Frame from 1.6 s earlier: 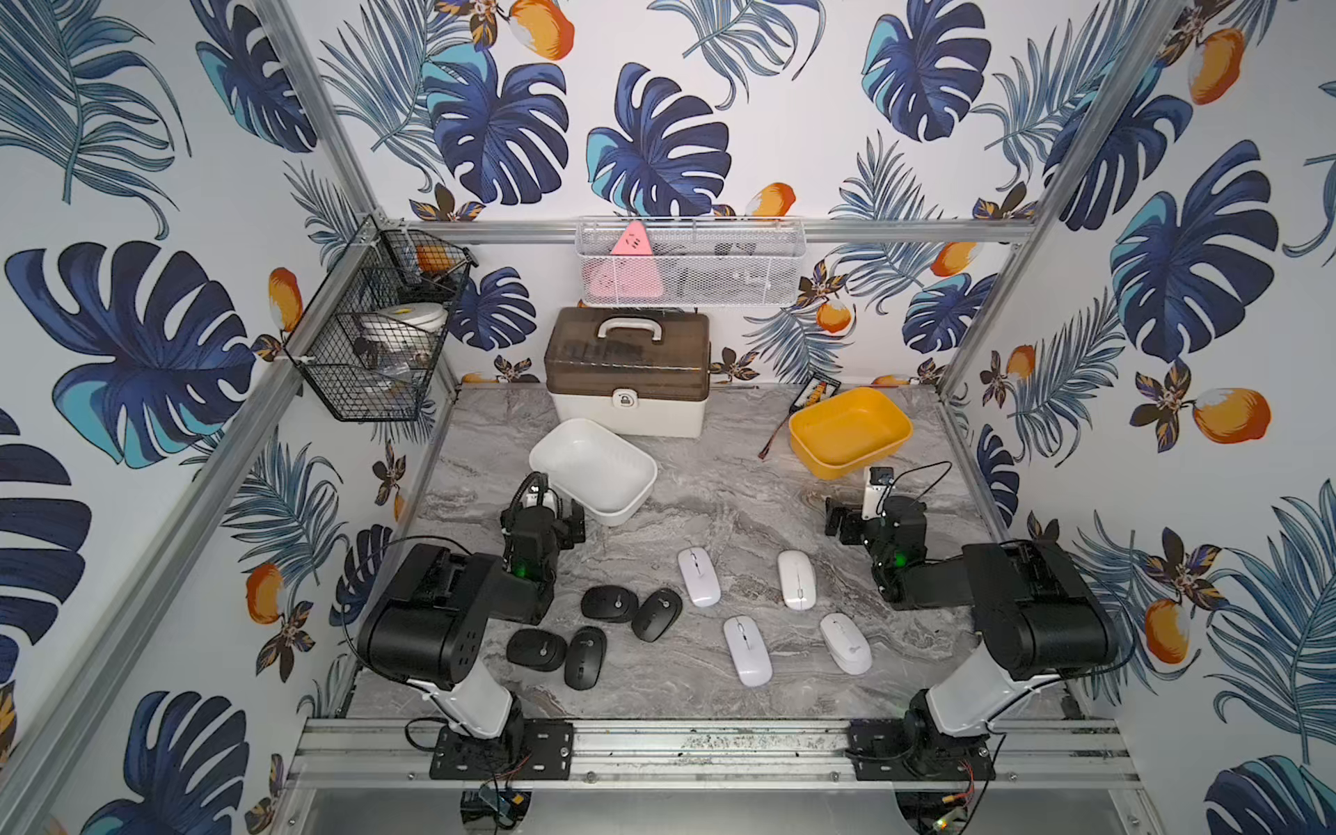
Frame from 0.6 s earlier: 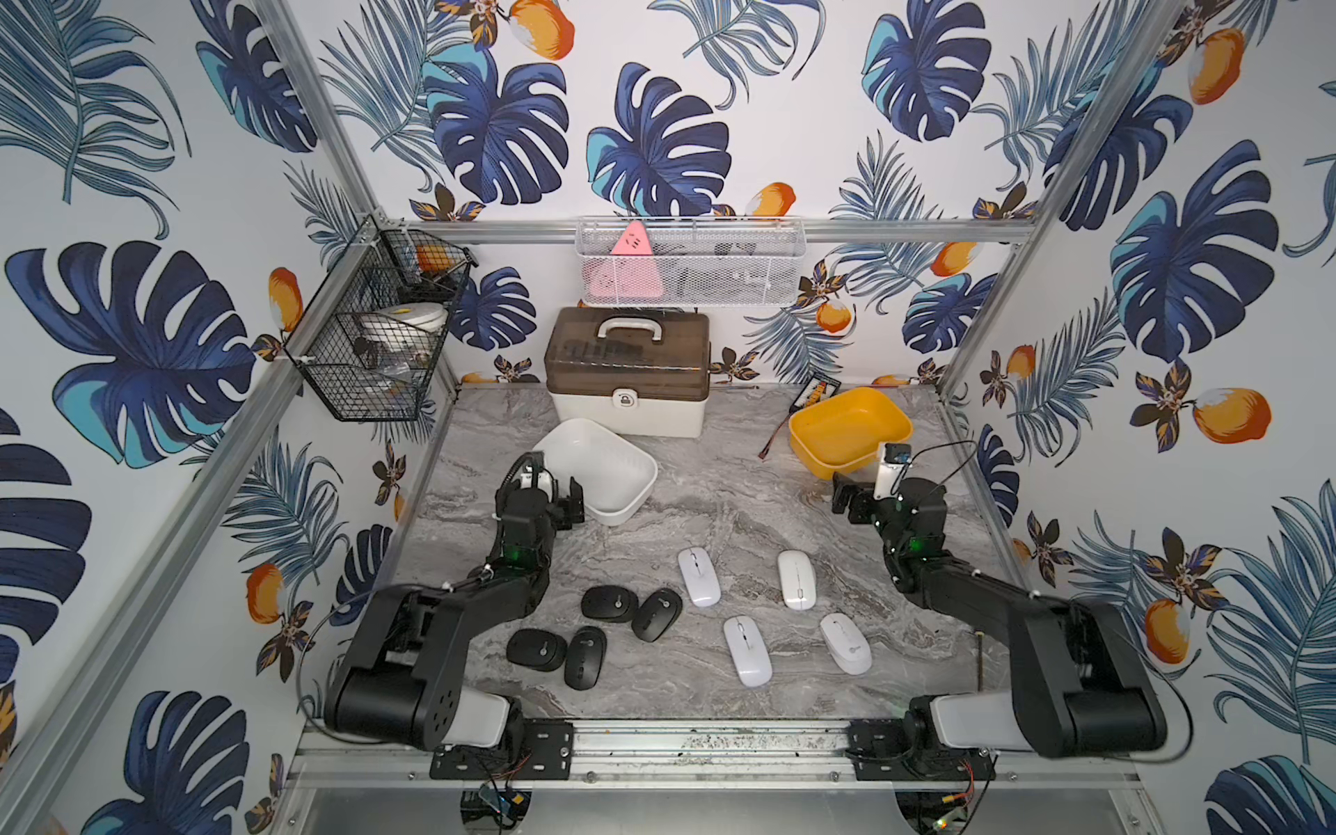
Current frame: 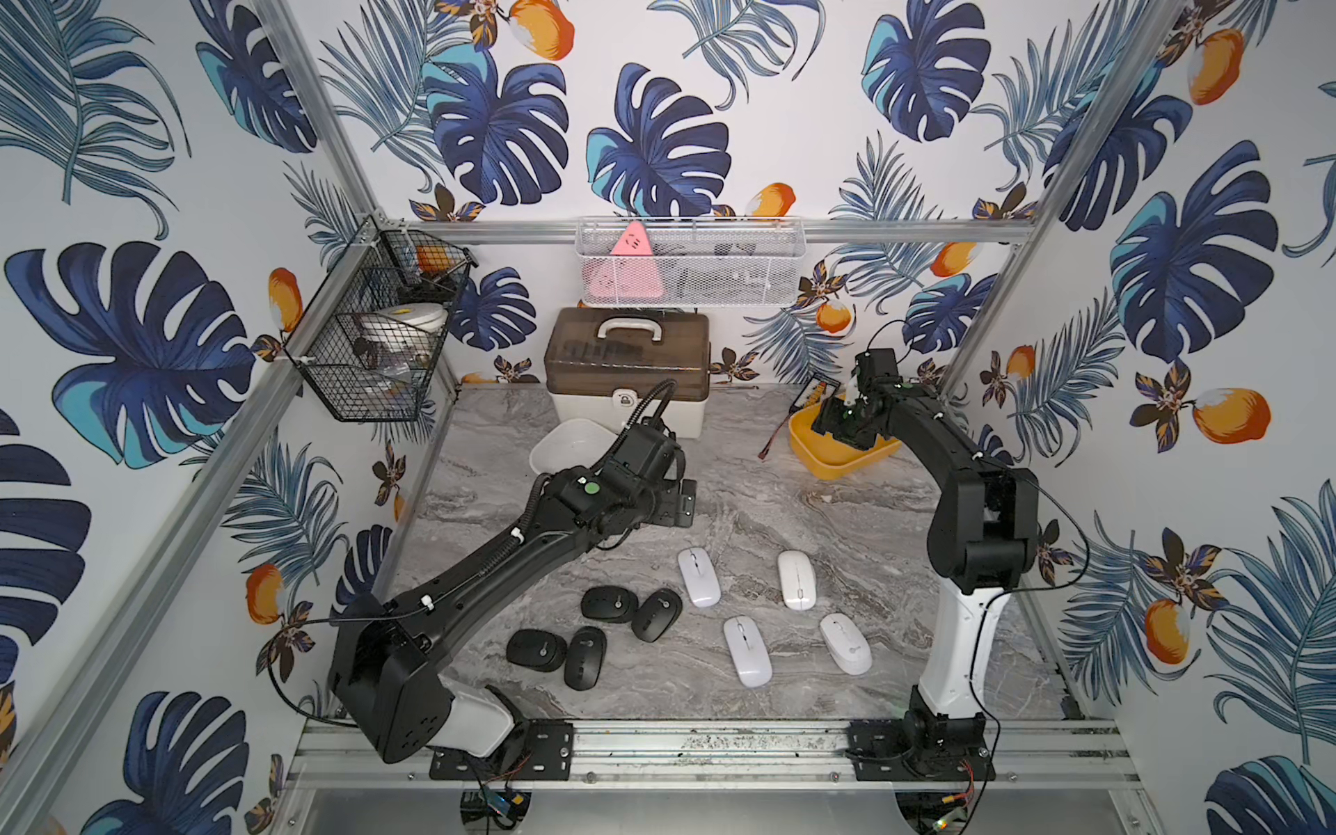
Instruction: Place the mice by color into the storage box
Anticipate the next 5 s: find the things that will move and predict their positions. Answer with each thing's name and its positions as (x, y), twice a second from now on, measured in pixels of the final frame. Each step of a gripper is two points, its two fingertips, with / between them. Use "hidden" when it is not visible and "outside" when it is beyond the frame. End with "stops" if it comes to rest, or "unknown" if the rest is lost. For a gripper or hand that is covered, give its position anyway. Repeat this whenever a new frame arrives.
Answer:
yellow plastic tray: (845, 436) (823, 459) (801, 481) (780, 491) (763, 483) (746, 475) stops
robot's left gripper: (633, 490)/(688, 497) (644, 497)/(700, 499) (650, 473)/(702, 467) (655, 471)/(705, 465) (631, 468)/(682, 459) (623, 480)/(674, 472) (624, 495)/(674, 490) (610, 547)/(661, 544) (598, 563)/(651, 560) stops
robot's right gripper: (815, 425)/(841, 436) (815, 469)/(825, 474) (767, 520)/(775, 522) (838, 519)/(853, 526) (847, 506)/(860, 514) (787, 474)/(806, 480) (768, 504)/(812, 512) (737, 644)/(793, 636) (732, 664)/(787, 654) (723, 658)/(768, 648) (726, 653)/(761, 646)

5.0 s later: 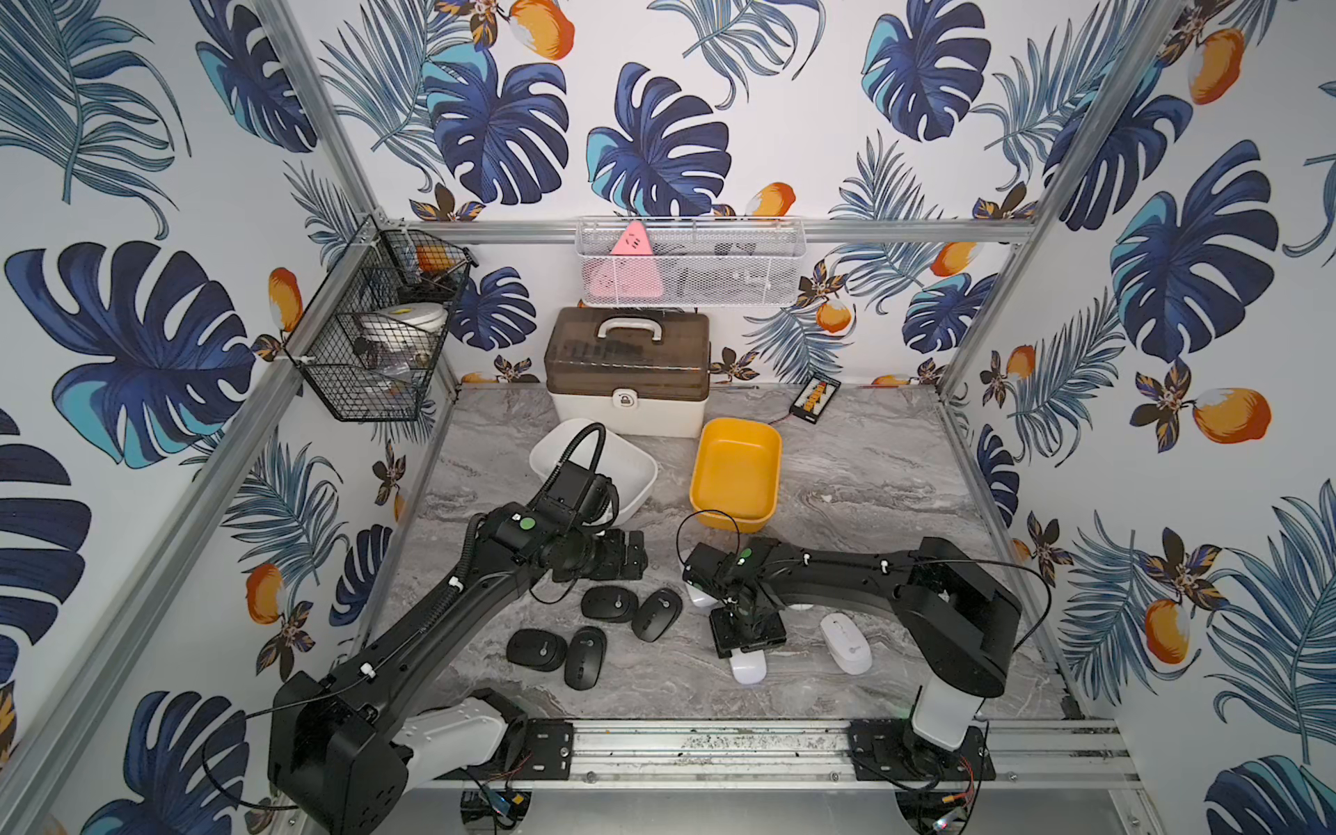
white computer mouse: (745, 649) (748, 572) (740, 509) (726, 487) (724, 493) stops
robot's left gripper: (594, 565)/(648, 563) (599, 547)/(652, 545) (602, 533)/(656, 532) (596, 537)/(650, 535) (594, 541)/(649, 539) (602, 542)/(655, 539) (602, 546)/(655, 543) (604, 547)/(657, 544) (634, 560)/(686, 567) (638, 568)/(690, 576) (638, 570)/(690, 579)
robot's right gripper: (726, 653)/(761, 646) (728, 604)/(763, 600) (719, 488)/(748, 499) (706, 467)/(730, 481) (709, 493)/(737, 505) (704, 512)/(738, 521) (700, 505)/(733, 514) (703, 491)/(744, 500) (810, 586)/(867, 598) (816, 637)/(874, 654) (804, 654)/(860, 658)

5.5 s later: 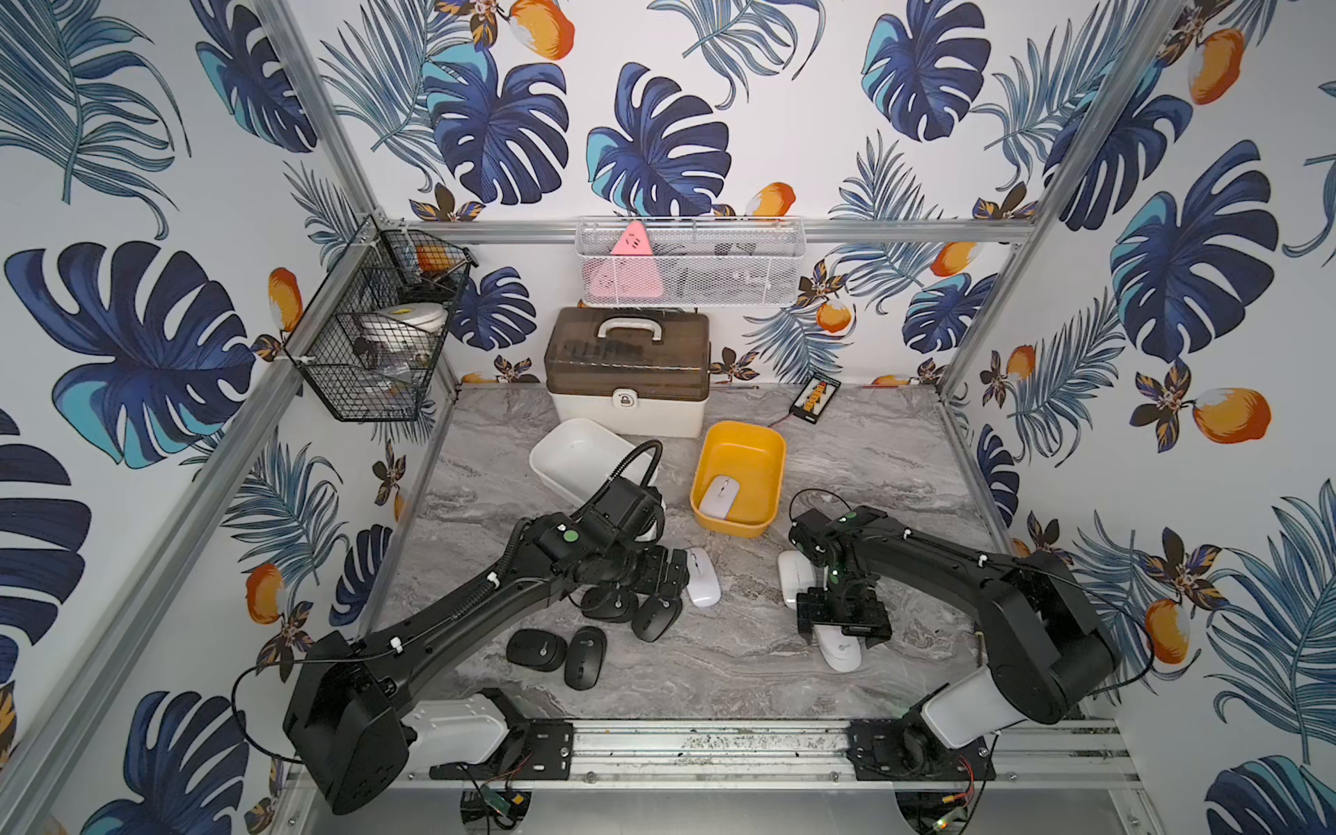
yellow plastic tray: (739, 478) (739, 478) (739, 478) (739, 478) (740, 479) (756, 485) (767, 488) stops
white computer mouse: (837, 641) (833, 641) (829, 618) (766, 519) (751, 497) (771, 507) hidden hidden hidden hidden hidden
white computer mouse: (699, 576) (699, 576) (699, 576) (699, 576) (699, 576) (699, 576) (699, 576) (699, 576) (700, 576) (704, 576) (714, 548)
robot's left gripper: (637, 572)/(689, 580) (632, 572)/(684, 581) (632, 566)/(685, 576) (638, 554)/(690, 563) (630, 552)/(684, 562) (629, 555)/(683, 563) (634, 555)/(688, 563) (627, 558)/(682, 566) (614, 551)/(669, 556) stops
robot's right gripper: (810, 643)/(866, 646) (811, 645)/(853, 647) (808, 621)/(846, 625) (751, 517)/(785, 524) (729, 489)/(758, 498) (761, 514)/(792, 521) (760, 513)/(802, 521) (719, 549)/(768, 550) (674, 585)/(721, 579) (686, 584)/(720, 578) (683, 569)/(714, 565)

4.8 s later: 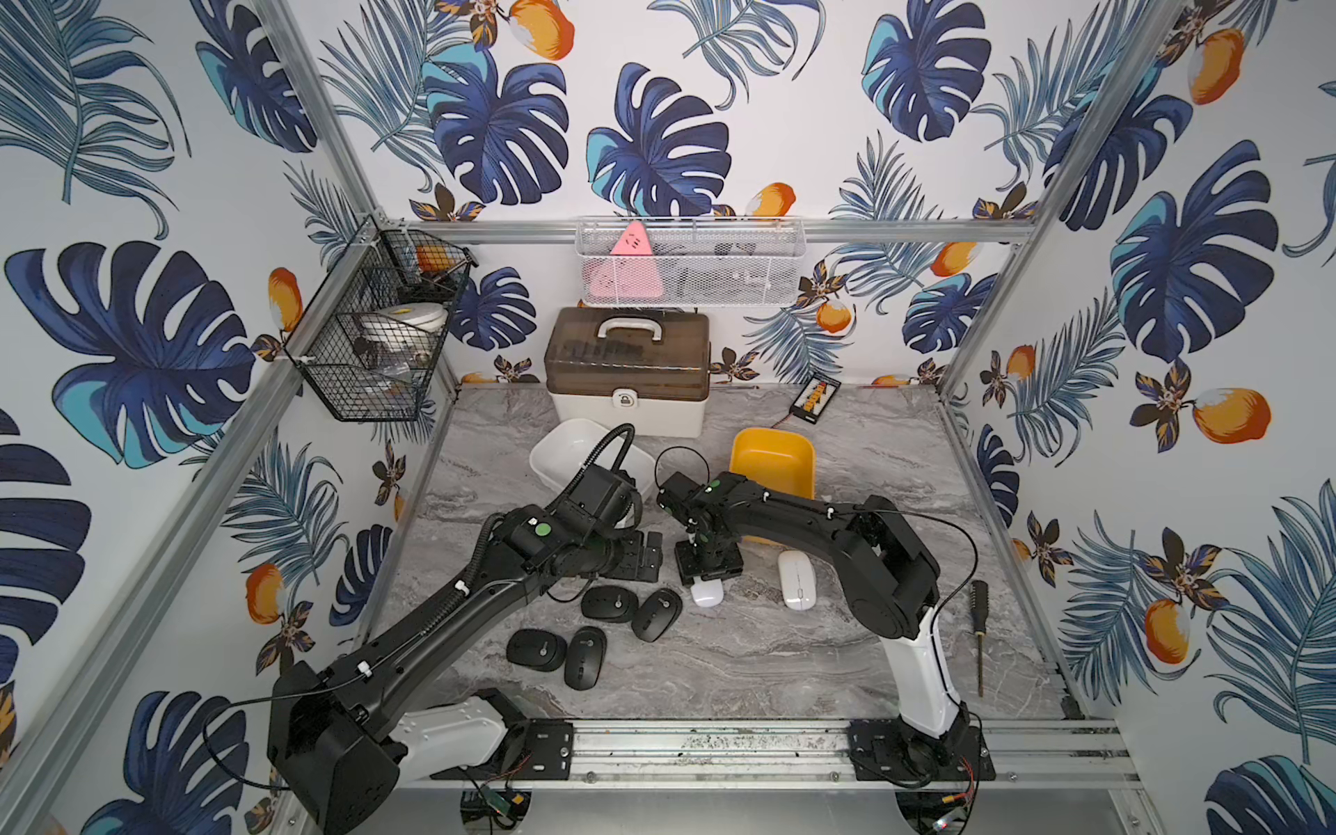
white computer mouse: (706, 576) (726, 505) (751, 490) (775, 474) (787, 476) stops
glossy white computer mouse: (797, 578) (797, 578) (797, 578) (797, 578) (797, 578) (797, 578) (797, 578) (797, 580) (791, 582) (758, 605) (753, 608)
robot's left gripper: (606, 555)/(662, 559) (611, 544)/(666, 550) (614, 541)/(669, 547) (616, 545)/(671, 551) (621, 544)/(675, 550) (627, 548)/(681, 556) (650, 559)/(702, 574) (640, 559)/(693, 574) stops
robot's right gripper: (687, 584)/(718, 578) (707, 506)/(737, 510) (751, 452)/(778, 462) (769, 457)/(796, 464) (767, 466)/(805, 474) (782, 480)/(830, 491) (781, 591)/(830, 601) (779, 587)/(825, 587) (771, 588)/(806, 581) (747, 631)/(778, 616) (728, 629)/(762, 616)

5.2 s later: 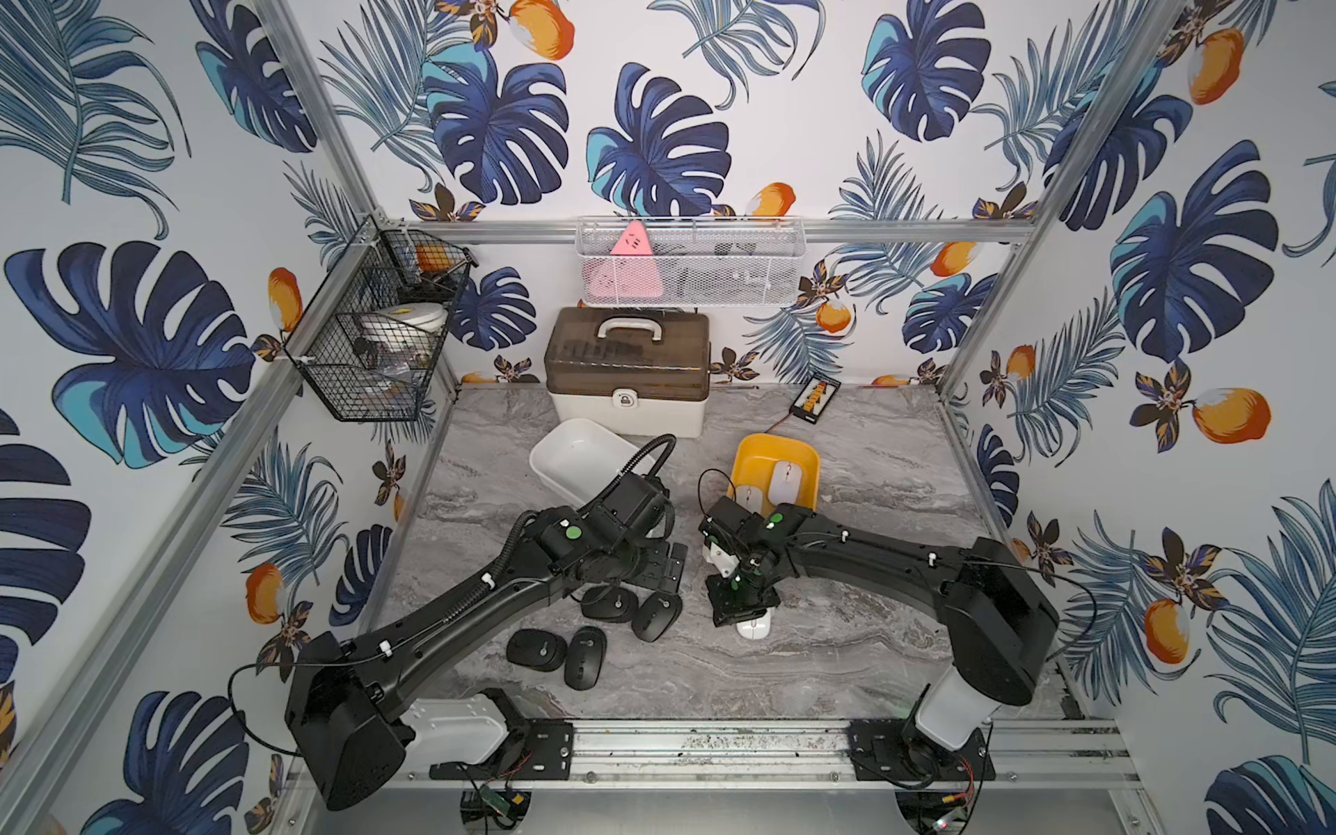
white computer mouse: (747, 505) (747, 505) (747, 505) (747, 501) (747, 501) (744, 506) (731, 528) stops
glossy white computer mouse: (751, 610) (751, 610) (770, 591) (770, 591) (769, 589) (768, 599) (778, 622) (783, 624) hidden hidden (783, 614)
robot's left gripper: (627, 555)/(682, 569) (620, 551)/(676, 564) (630, 548)/(686, 562) (647, 546)/(700, 566) (644, 546)/(697, 567) (640, 550)/(693, 571) (643, 555)/(695, 577) (689, 578)/(738, 612) (751, 620)/(796, 663) (758, 617)/(797, 654) (762, 615)/(791, 639)
robot's right gripper: (715, 623)/(728, 621) (733, 630)/(735, 629) (788, 622)/(789, 622) (800, 587)/(802, 587) (774, 562)/(775, 562) (749, 574)/(751, 573) (758, 617)/(759, 616) (754, 572)/(800, 575) (851, 533)/(901, 560) (846, 530)/(893, 558) (843, 535)/(889, 562)

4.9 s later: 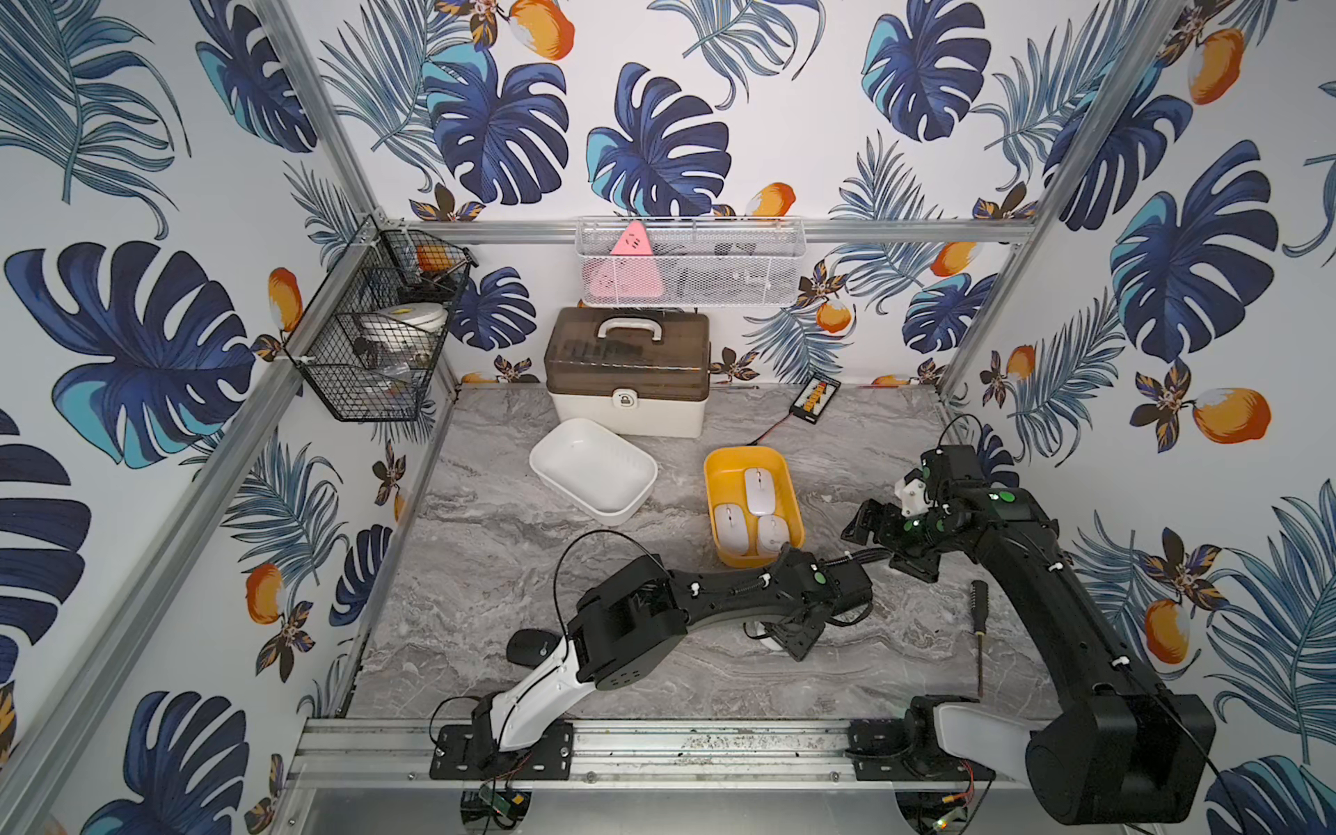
white plastic tray: (593, 470) (593, 470) (593, 470) (593, 470) (593, 470) (593, 470) (593, 470) (596, 471) (603, 482) (617, 507) (632, 532)
glossy white computer mouse: (787, 626) (767, 567) (747, 509) (736, 476) (731, 483) (726, 487) stops
robot's left gripper: (762, 615)/(792, 641) (767, 607)/(798, 630) (736, 513)/(770, 520) (722, 478)/(754, 481) (714, 486)/(746, 488) (706, 489)/(744, 490) (682, 478)/(736, 480) (586, 563)/(643, 560) (622, 478)/(630, 476) (651, 504)/(659, 504) (680, 551)/(689, 552)
robot's right gripper: (844, 535)/(889, 562) (844, 529)/(892, 556) (845, 505)/(892, 533) (834, 504)/(877, 532) (826, 506)/(867, 534) (823, 508)/(863, 536) (781, 519)/(822, 539) (741, 522)/(784, 538) (745, 524)/(788, 538) (753, 526)/(798, 539) (754, 527)/(800, 540)

